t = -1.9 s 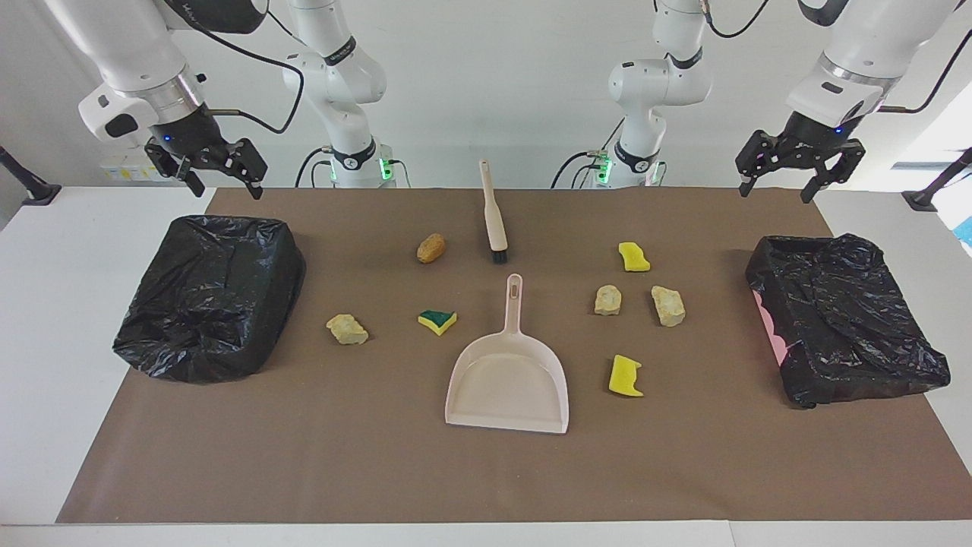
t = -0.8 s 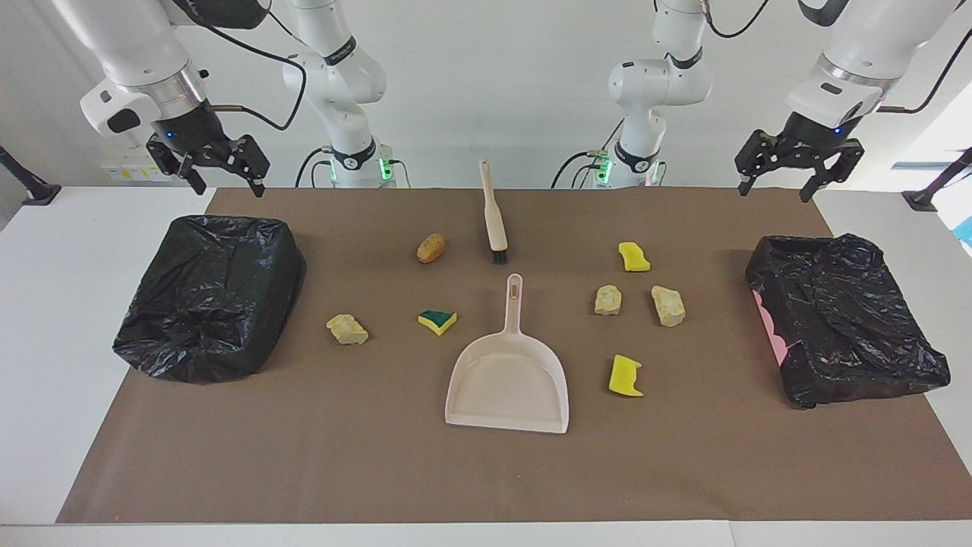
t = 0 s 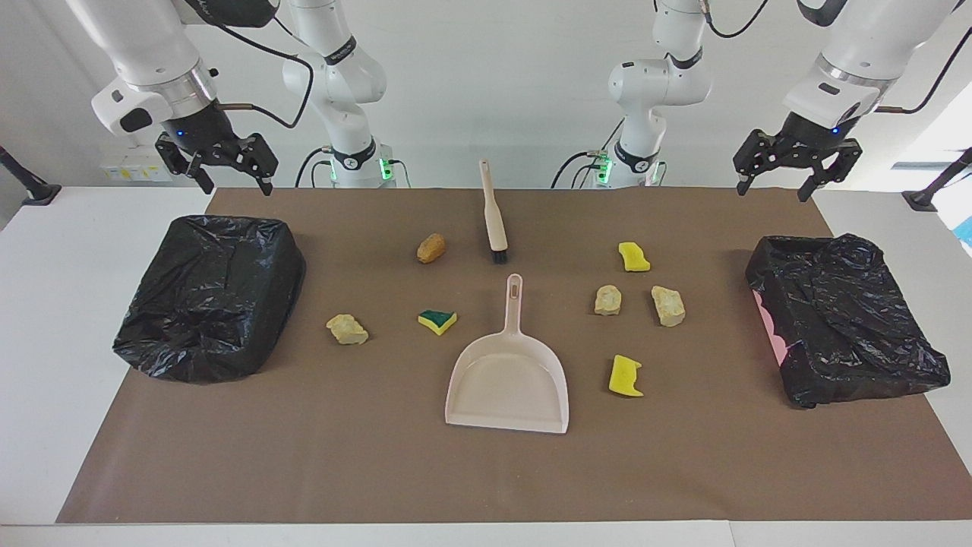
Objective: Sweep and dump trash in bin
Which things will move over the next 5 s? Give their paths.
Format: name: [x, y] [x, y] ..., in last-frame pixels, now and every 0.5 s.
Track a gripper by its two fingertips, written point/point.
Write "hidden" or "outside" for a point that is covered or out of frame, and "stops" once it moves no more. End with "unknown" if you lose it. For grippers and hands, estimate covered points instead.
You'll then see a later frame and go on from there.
beige hand brush: [494, 217] [494, 217] [494, 217] [494, 217] [494, 217] [494, 217] [494, 217] [494, 217] [518, 210] [583, 210] [629, 213]
robot's left gripper: [744, 192]/[801, 197] [717, 185]/[772, 193] [644, 163]/[694, 173] [548, 163]/[591, 167] [495, 173]/[532, 174] [471, 179]/[506, 181] [469, 184]/[500, 185] [480, 185]/[490, 185] [510, 168]/[520, 167] [557, 172]/[567, 167] [591, 189]/[598, 181]
robot's right gripper: [212, 190]/[267, 192] [231, 192]/[286, 192] [306, 222]/[360, 217] [406, 268]/[454, 264] [449, 294]/[496, 293] [471, 322]/[515, 323] [483, 325]/[523, 328] [488, 323]/[525, 326] [497, 319]/[525, 321] [504, 319]/[518, 320] [495, 318]/[510, 319]

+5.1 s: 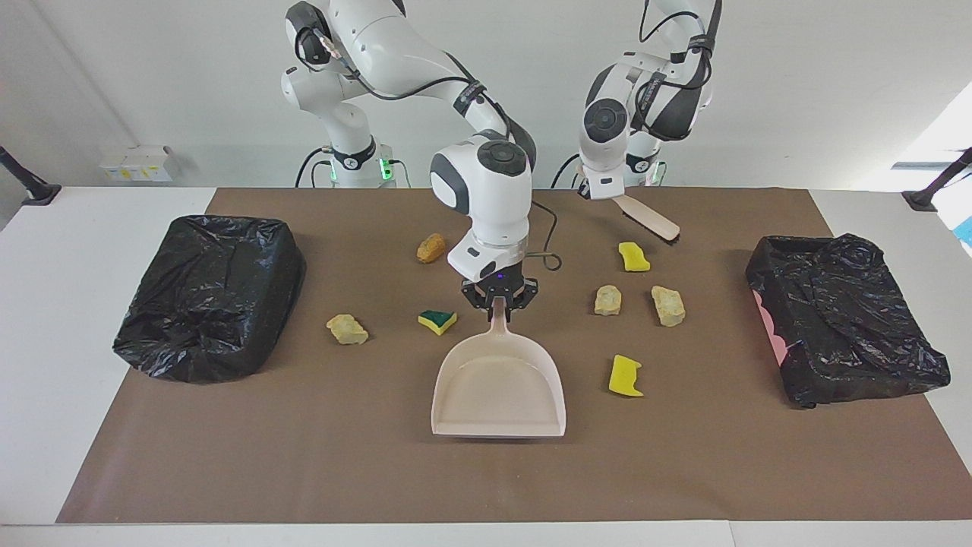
beige dustpan: [498, 380] [482, 381] [489, 333] [480, 304] [477, 294] [484, 297] stops
beige hand brush: [638, 214] [634, 223] [616, 247] [606, 263] [593, 271] [568, 273] [588, 277] [613, 280] [650, 285] [700, 288] [667, 281]
yellow sponge piece with green backing: [633, 257] [633, 257] [628, 276] [610, 293] [587, 301] [549, 301] [534, 299] [521, 297] [510, 295] stops
bread chunk: [607, 301] [607, 301] [607, 301] [595, 307] [572, 317] [550, 330] stops
robot's left gripper: [596, 192]/[603, 183] [593, 210]/[597, 202] [576, 234]/[581, 226] [569, 239]/[576, 233] [567, 238]/[576, 234] [558, 232]/[569, 232] [536, 224]/[547, 226] [549, 220]/[560, 222] [638, 242]/[650, 241] [679, 247]/[690, 244] [639, 243]/[649, 239]
robot's right gripper: [490, 319]/[505, 319] [450, 322]/[464, 317] [435, 298]/[444, 287] [427, 292]/[429, 279] [429, 287]/[429, 275] [434, 292]/[434, 280] stops

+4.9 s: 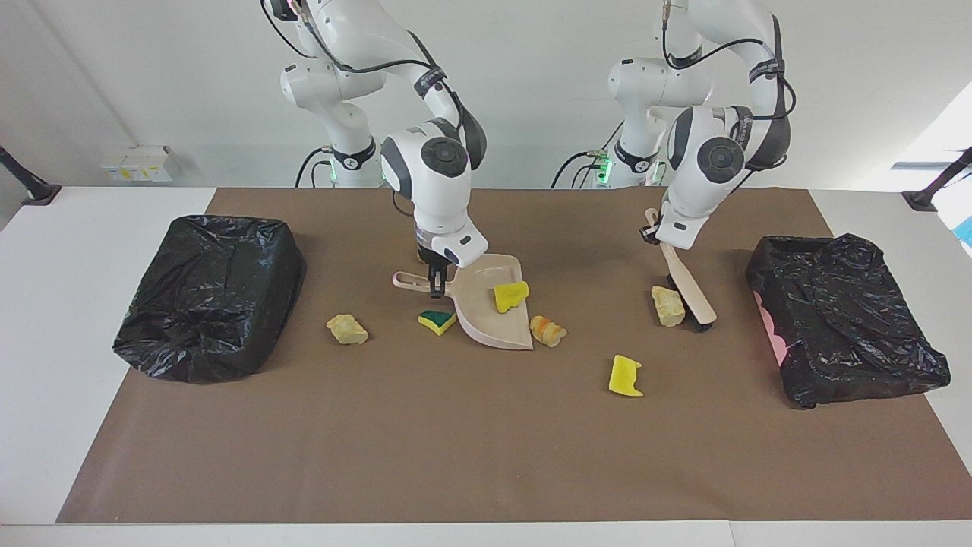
beige hand brush: [685, 280] [612, 286] [557, 280] [513, 269] [546, 279] [634, 328] [625, 329] [615, 329] [603, 328] [549, 294] [550, 290]
yellow sponge piece with green backing: [510, 295] [510, 295] [502, 291] [475, 280] stops
notched yellow sponge piece: [624, 375] [624, 375] [624, 375] [624, 375] [624, 375] [623, 375] [608, 366] [592, 357] [575, 346] [524, 311] [514, 305]
bread chunk: [547, 331] [547, 331] [526, 330] [507, 328] stops
bread chunk: [668, 305] [596, 312] [540, 307] [491, 296] stops
robot's left gripper: [654, 243]/[665, 239] [585, 250]/[596, 248] [538, 243]/[549, 243] [509, 227]/[519, 229] [534, 234]/[545, 234] [621, 280]/[633, 280] [680, 314]/[693, 315] [661, 305]/[673, 307] [609, 280]/[621, 283] [555, 248]/[565, 252] [543, 245]/[554, 246]

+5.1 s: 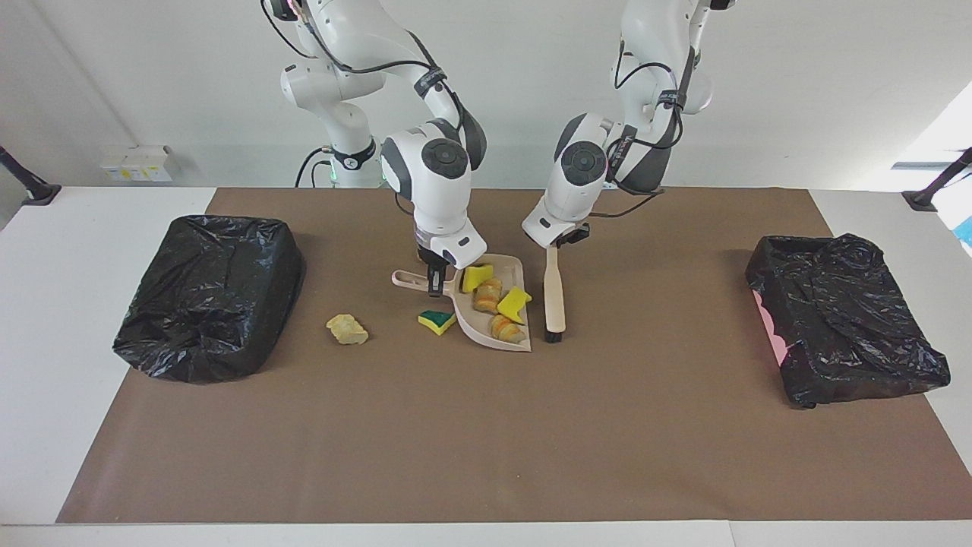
beige dustpan: [486, 299] [481, 301] [449, 307] [395, 299] [328, 280] [260, 259] [191, 258] [147, 252] [145, 235] [131, 222] [152, 233]
beige hand brush: [553, 290] [567, 291] [556, 287] [527, 245] [511, 216] [507, 210] stops
yellow sponge piece with green backing: [477, 278] [473, 278] [444, 278] [393, 268] [331, 248] [265, 227] [202, 225] [170, 225] [181, 211] [208, 237] [205, 247]
notched yellow sponge piece: [513, 305] [509, 308] [478, 314] [424, 305] [358, 286] [292, 265] [226, 267] [220, 273] [220, 269] [210, 272] [210, 272]
bread chunk: [506, 328] [501, 331] [465, 339] [410, 334] [342, 317] [275, 296] [205, 295] [175, 291] [198, 280] [246, 278] [246, 278]
bread chunk: [488, 296] [483, 297] [452, 299] [401, 291] [337, 273] [272, 251] [205, 251] [175, 251] [198, 239] [263, 243] [263, 243]
robot's left gripper: [544, 246]/[555, 247] [549, 249]/[560, 247] [537, 248]/[548, 247] [508, 207]/[518, 207] [497, 178]/[506, 178] [492, 173]/[502, 172] [488, 173]/[507, 172] [494, 188]/[531, 190] [560, 203]/[605, 209] [706, 194]/[762, 200] [781, 182]/[841, 187]
robot's right gripper: [435, 296]/[435, 284] [432, 296]/[433, 284] [390, 292]/[393, 280] [331, 289]/[336, 276] [260, 261]/[267, 247] [191, 242]/[199, 228] [112, 233]/[121, 220] [68, 233]/[74, 219] [73, 209]/[78, 195] [54, 192]/[62, 178] [76, 201]/[84, 188]

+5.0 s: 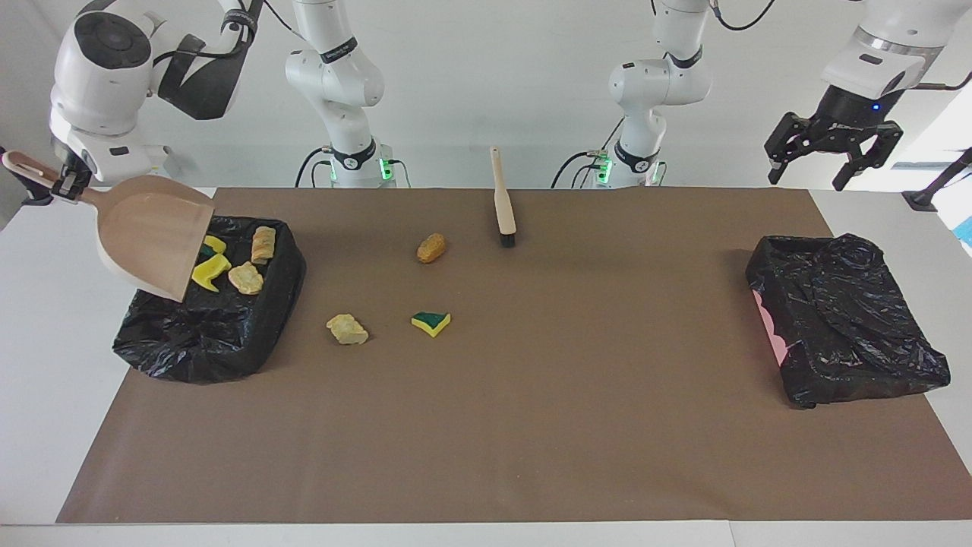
beige dustpan: [146, 231] [209, 254] [288, 279] [374, 296] [454, 311] [484, 348] [507, 360] stops
robot's left gripper: [777, 181]/[837, 186] [802, 183]/[864, 188] [792, 180]/[853, 186] [778, 172]/[838, 179] [773, 168]/[832, 175] [773, 168]/[832, 175] [773, 168]/[832, 175] [772, 167]/[831, 175] [746, 166]/[805, 176] [668, 187]/[724, 201] [564, 232]/[613, 244]
robot's right gripper: [70, 200]/[78, 186] [133, 219]/[144, 207] [229, 233]/[243, 224] [337, 232]/[352, 226] [439, 253]/[453, 251] [477, 292]/[492, 292] [496, 306]/[520, 306] [468, 295]/[510, 298] [473, 246]/[515, 247] [478, 200]/[516, 200] [480, 175]/[514, 174]

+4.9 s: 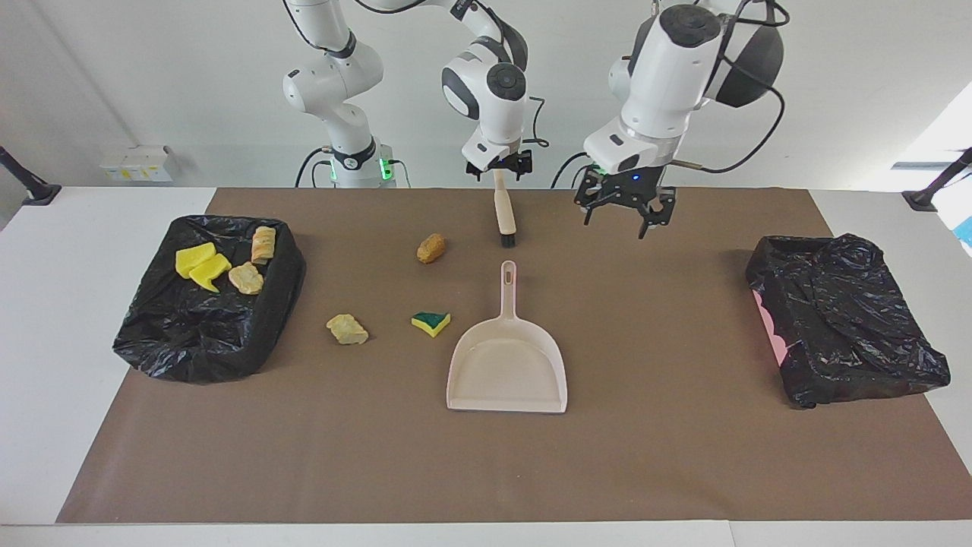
beige dustpan: [507, 360] [507, 360] [507, 360] [507, 360] [506, 360] [509, 359] [509, 358] [509, 359] [502, 358] [519, 352] [531, 328]
beige hand brush: [503, 204] [503, 204] [503, 204] [502, 204] [492, 204] [467, 207] [414, 232] [354, 269] [301, 312] [299, 330] [357, 321]
bread chunk: [346, 328] [346, 328] [346, 328] [346, 328] [346, 328] [346, 328] [346, 328] [346, 328] [346, 328] [346, 328] [385, 321]
robot's left gripper: [590, 223]/[640, 235] [507, 262]/[552, 271] [481, 292]/[523, 296] [483, 300]/[522, 302] [502, 307]/[512, 307] [516, 302]/[520, 303] [509, 300]/[523, 302] [502, 299]/[529, 304] [507, 305]/[521, 308] [537, 298]/[551, 303] [573, 282]/[584, 291]
robot's right gripper: [480, 178]/[516, 178] [479, 174]/[511, 172] [485, 177]/[509, 175] [491, 180]/[505, 179] [487, 180]/[497, 180] [461, 173]/[471, 173] [418, 198]/[429, 196] [351, 231]/[363, 230] [297, 272]/[309, 272] [289, 292]/[302, 291] [338, 288]/[349, 286]

